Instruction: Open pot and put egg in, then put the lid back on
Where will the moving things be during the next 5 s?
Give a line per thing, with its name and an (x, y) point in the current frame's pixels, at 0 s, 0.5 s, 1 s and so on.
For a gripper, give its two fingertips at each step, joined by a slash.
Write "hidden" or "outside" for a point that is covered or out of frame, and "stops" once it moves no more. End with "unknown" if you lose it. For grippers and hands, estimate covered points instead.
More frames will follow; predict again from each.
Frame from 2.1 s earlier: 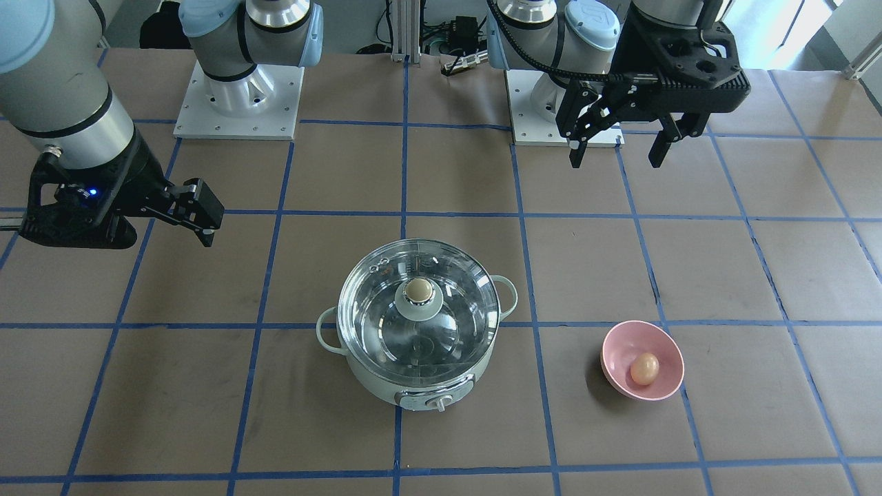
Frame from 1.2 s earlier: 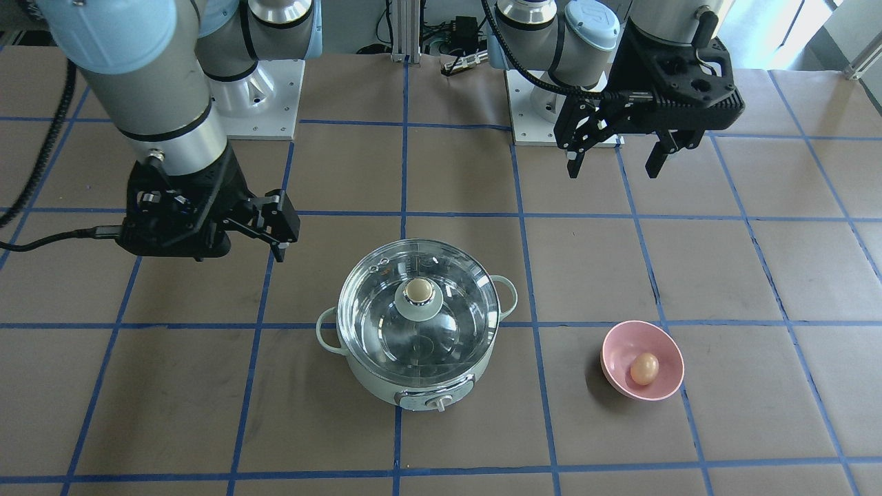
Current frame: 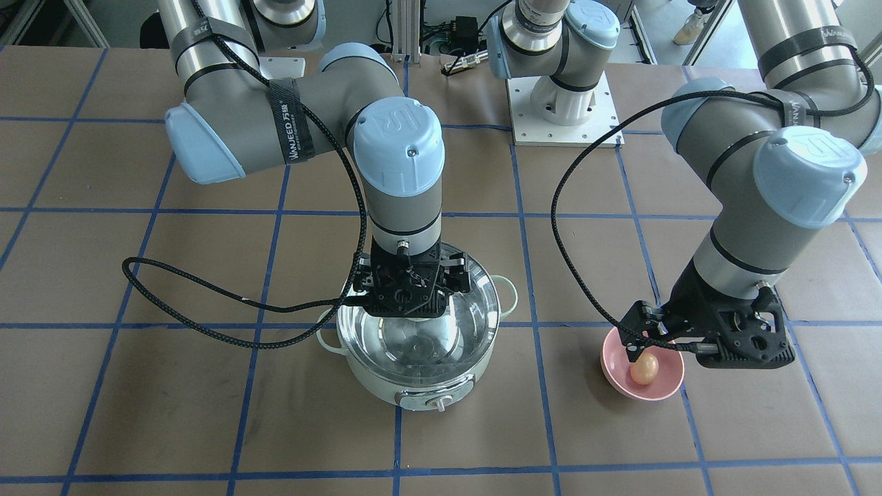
glass pot lid: (418, 310) (421, 308) (424, 305) (345, 296) (240, 285) (170, 282) (126, 281) stops
brown egg: (644, 368) (644, 368) (644, 368) (644, 368) (644, 368) (643, 366) (642, 365) (640, 365) (630, 359) (598, 333) (559, 314)
robot's left gripper: (697, 356)/(633, 356) (682, 369)/(619, 354) (693, 368)/(636, 353) (676, 370)/(624, 355) (662, 362)/(613, 348) (657, 362)/(609, 349) (653, 364)/(606, 351) (644, 360)/(619, 354) (647, 360)/(624, 355) (653, 341)/(627, 337) (554, 294)/(526, 290)
robot's right gripper: (445, 300)/(385, 299) (443, 300)/(399, 300) (445, 292)/(413, 293) (400, 275)/(365, 279) (267, 265)/(228, 268) (165, 267)/(124, 268) (143, 267)/(100, 268) stops

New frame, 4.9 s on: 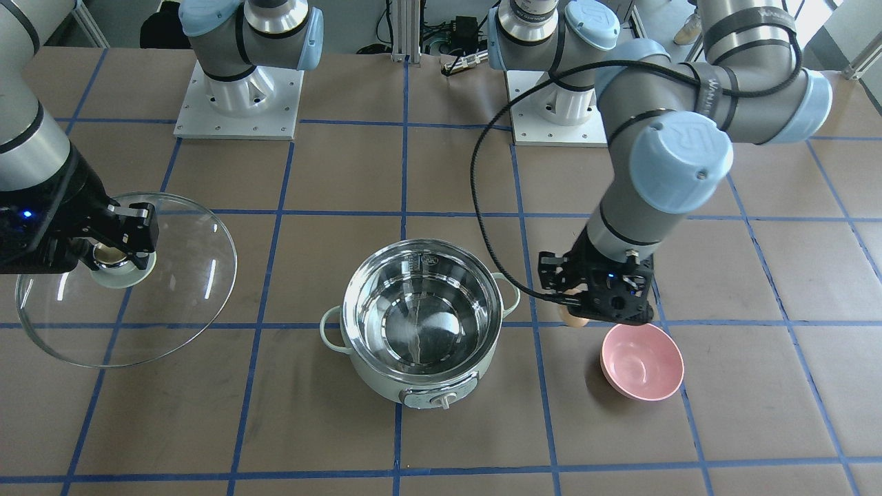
glass pot lid: (127, 278) (134, 272) (141, 266) (152, 263) (167, 263) (222, 267) (320, 279) (371, 290) (403, 300) (419, 305) (420, 307)
brown egg: (575, 314) (511, 315) (447, 315) (412, 314) (405, 312) (401, 311) (390, 303) (385, 305) (383, 311) stops
robot's left gripper: (588, 303)/(560, 299) (463, 278)/(435, 274) (429, 293)/(403, 288) (429, 302)/(401, 297) (470, 270)/(412, 260) (594, 211)/(526, 205) (644, 169)/(572, 168) (656, 170)/(584, 167) (636, 177)/(567, 170) stops
robot's right gripper: (145, 266)/(104, 267) (145, 266)/(103, 267) (151, 256)/(110, 259) (169, 248)/(130, 255) (182, 247)/(143, 256) (227, 248)/(189, 258) (339, 258)/(304, 271) (411, 271)/(380, 283) (432, 279)/(402, 291) (435, 285)/(406, 298) (440, 287)/(411, 300)

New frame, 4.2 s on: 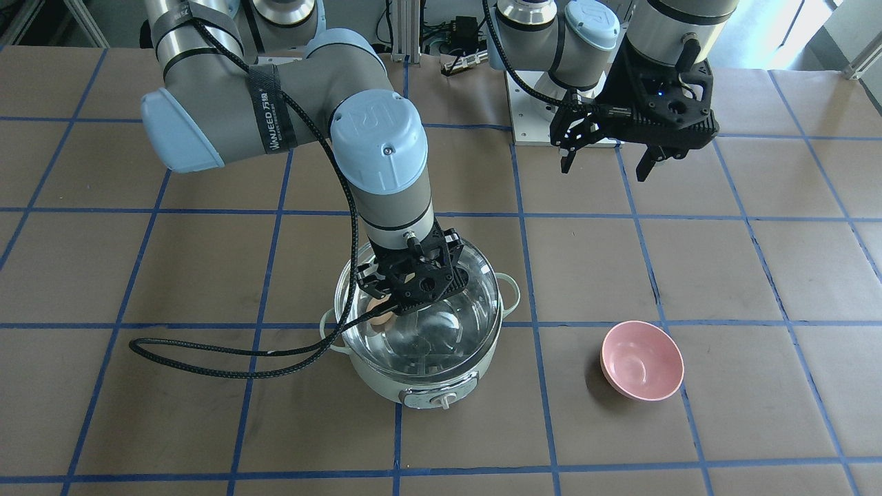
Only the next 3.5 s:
robot's right gripper: (434, 283)/(404, 295) (437, 288)/(408, 300) (441, 287)/(412, 299) (440, 289)/(411, 301) (440, 292)/(411, 304) (442, 293)/(413, 306) (454, 282)/(400, 305) (406, 254)/(344, 273)

